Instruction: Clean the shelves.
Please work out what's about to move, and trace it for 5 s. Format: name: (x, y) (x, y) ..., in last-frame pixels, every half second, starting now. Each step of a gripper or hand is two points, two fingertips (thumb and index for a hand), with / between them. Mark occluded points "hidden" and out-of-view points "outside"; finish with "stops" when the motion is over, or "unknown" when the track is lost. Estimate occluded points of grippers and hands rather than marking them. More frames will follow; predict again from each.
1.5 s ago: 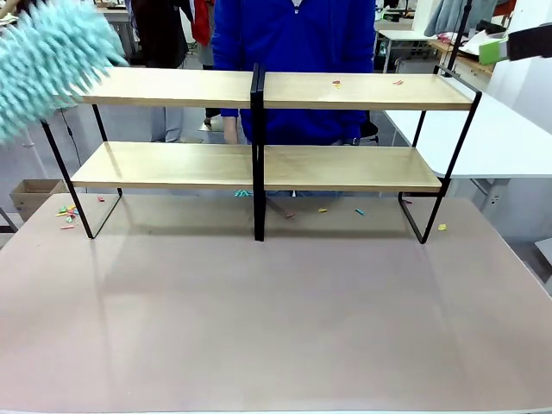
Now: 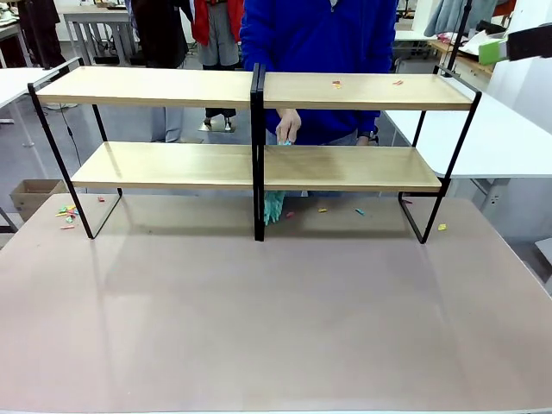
large turquoise microfiber duster: hidden hidden (134, 7) (207, 9) (267, 11) (277, 16) (288, 33) (294, 59) (311, 68) (331, 71) (351, 75)
teal microfiber duster: (275, 185) (286, 188) (298, 190) (320, 190) (343, 190) (369, 190) (391, 188) (394, 184) (366, 185) (329, 187) (293, 189)
yellow paper scrap: (337, 86) (337, 86) (337, 86) (337, 86) (337, 86) (337, 86) (337, 86) (337, 86) (351, 89) (368, 92) (385, 96)
salmon paper scrap: (398, 83) (398, 83) (398, 83) (398, 83) (398, 83) (398, 83) (398, 83) (398, 83) (403, 84) (409, 85) (416, 86)
pink paper scrap: (290, 215) (299, 214) (308, 213) hidden hidden hidden hidden hidden hidden hidden (411, 212)
yellow paper scrap: (323, 210) (323, 210) (323, 210) hidden hidden hidden hidden hidden hidden hidden (402, 208)
teal paper scrap: (360, 211) (360, 211) (360, 211) (360, 211) (360, 211) hidden hidden hidden hidden hidden (405, 210)
hand on the left: (292, 141)/(281, 143) (301, 144)/(292, 147) (310, 147)/(302, 152) (325, 146)/(318, 152) (342, 146)/(335, 153) (363, 145)/(356, 152) (377, 143)/(370, 150) (375, 139)/(366, 147) (357, 140)/(348, 147) (335, 142)/(325, 148) (313, 144)/(303, 150)
robot's left gripper: outside (3, 11)/(5, 14) (98, 8)/(98, 12) (131, 6)/(129, 10) outside (264, 7)/(258, 12) (284, 57)/(277, 59) (292, 81)/(285, 83) (314, 82)/(307, 84) (325, 90)/(319, 91) (334, 95)/(328, 96)

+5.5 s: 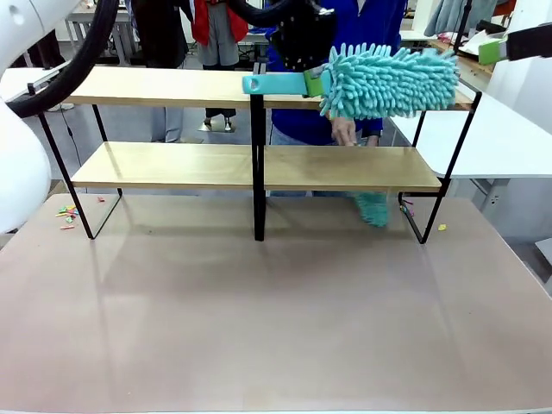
large turquoise microfiber duster: (362, 83) (362, 80) (319, 68) (246, 31) hidden (41, 22) (20, 19) (30, 36) (27, 31) (52, 45) (85, 63)
teal microfiber duster: (366, 189) (395, 171) (361, 159) (295, 166) (244, 182) (241, 186) (241, 182) (244, 182) (258, 179) (263, 180) (267, 182)
yellow paper scrap: (388, 195) (399, 252) stops
hand on the left: (354, 143)/(347, 150) (371, 131)/(365, 140) (340, 129)/(335, 135) (284, 140)/(279, 146) (249, 148)/(243, 154) outside (235, 149)/(230, 155) (240, 148)/(235, 154) (250, 143)/(244, 149) (256, 143)/(250, 149) (260, 145)/(254, 151)
hand on the right: (367, 153)/(372, 160) outside (367, 153)/(371, 160) (366, 153)/(370, 160) outside (345, 191)/(350, 196) outside (339, 155)/(343, 163) (344, 155)/(348, 162) (350, 154)/(354, 162) (355, 154)/(360, 161)
robot's left gripper: (320, 101)/(316, 101) (296, 94)/(294, 95) (258, 79)/(256, 80) outside outside (5, 32)/outside outside outside outside outside (0, 132)/(1, 133)
robot's right gripper: (528, 51)/(484, 56) (528, 51)/(484, 56) (528, 51)/(484, 56) (528, 51)/(484, 56) (528, 51)/(484, 56) (528, 51)/(484, 56) (528, 50)/(484, 56) (528, 51)/(484, 56) (528, 51)/(484, 56) (528, 51)/(484, 56) (522, 60)/(480, 64)

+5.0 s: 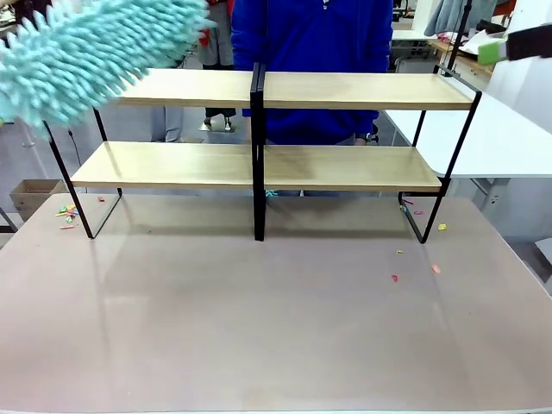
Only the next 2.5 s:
large turquoise microfiber duster: (85, 63) (89, 135) (93, 207) (98, 270) (107, 296) (114, 317)
robot's left gripper: (0, 132)/(1, 133) outside outside outside/(4, 294) (23, 255)/(23, 257) (59, 185)/(44, 197)
robot's right gripper: (522, 60)/(480, 64) (529, 191)/(501, 162) (538, 235)/(511, 192) (538, 230)/(508, 191) (540, 231)/(509, 192) (534, 222)/(508, 179)

